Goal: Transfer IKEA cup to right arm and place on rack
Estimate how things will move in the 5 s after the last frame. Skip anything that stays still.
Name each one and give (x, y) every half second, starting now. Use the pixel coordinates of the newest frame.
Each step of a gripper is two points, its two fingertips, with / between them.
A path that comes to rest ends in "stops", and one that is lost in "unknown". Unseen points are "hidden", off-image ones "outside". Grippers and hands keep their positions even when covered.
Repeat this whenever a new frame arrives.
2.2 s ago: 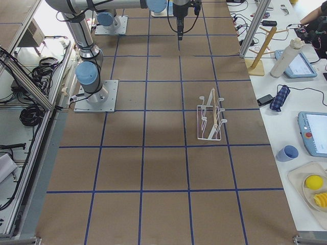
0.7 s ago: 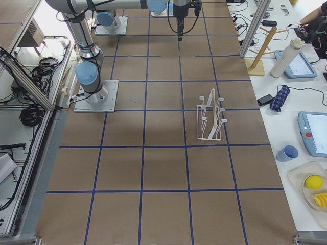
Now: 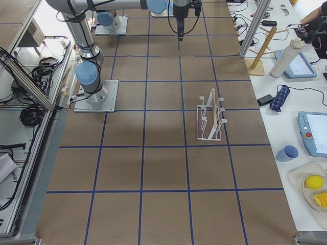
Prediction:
robot's left gripper: outside outside outside outside outside outside/(168, 0) outside/(167, 2) (171, 1)/(168, 4) (172, 2)/(168, 5) (171, 4)/(169, 6) (172, 4)/(172, 4)
robot's right gripper: (181, 32)/(181, 42) (182, 33)/(182, 44) (183, 37)/(184, 48) (183, 46)/(186, 57) (182, 53)/(184, 65) (178, 58)/(178, 72) (176, 57)/(175, 73) (175, 45)/(173, 62) (174, 30)/(172, 48) (177, 18)/(174, 35) (176, 9)/(174, 27)

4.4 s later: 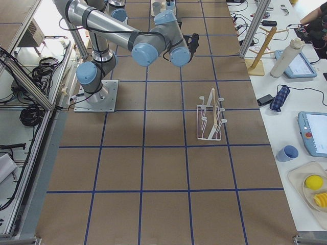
robot's left gripper: (172, 4)/(169, 6) (171, 5)/(171, 5) outside outside outside outside outside stops
robot's right gripper: (177, 20)/(174, 37) (176, 11)/(174, 28) (177, 1)/(174, 18) outside/(174, 7) outside/(171, 3) outside/(170, 0) outside/(171, 1) outside/(172, 3) stops

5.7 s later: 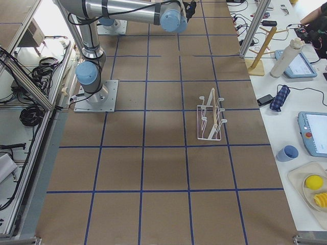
light blue cup: hidden hidden hidden hidden hidden hidden (166, 30) (181, 49) (195, 67) (196, 78) (197, 88)
robot's right gripper: outside outside outside outside outside/(167, 4) (165, 9)/(166, 21) (171, 31)/(174, 41) (182, 48)/(186, 56) (195, 62)/(199, 69) (199, 75)/(203, 82) (199, 82)/(203, 90)

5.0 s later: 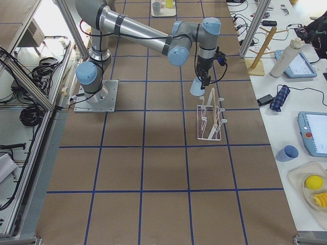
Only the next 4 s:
light blue cup: (197, 87) (199, 91) (200, 95) (199, 100) (199, 103) stops
robot's right gripper: (199, 82)/(203, 89) (200, 87)/(204, 94) (202, 89)/(205, 97) (204, 90)/(207, 98) (205, 87)/(209, 97) (197, 68)/(202, 78) (183, 43)/(186, 52) (178, 32)/(181, 41) (176, 32)/(177, 41)

